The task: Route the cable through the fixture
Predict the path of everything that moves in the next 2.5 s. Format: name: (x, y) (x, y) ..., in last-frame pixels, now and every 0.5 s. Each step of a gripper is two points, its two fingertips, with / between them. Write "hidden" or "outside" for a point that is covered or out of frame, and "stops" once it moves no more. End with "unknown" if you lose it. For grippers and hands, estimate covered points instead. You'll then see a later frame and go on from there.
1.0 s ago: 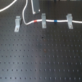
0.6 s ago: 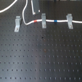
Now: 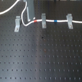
white cable with colored bands: (35, 21) (34, 21) (33, 22) (33, 22) stops
robot gripper: (25, 2)/(25, 1) (22, 9)/(23, 8) (21, 17)/(21, 16) (17, 16)/(18, 15) (18, 17)/(18, 16) (15, 16)/(16, 15)

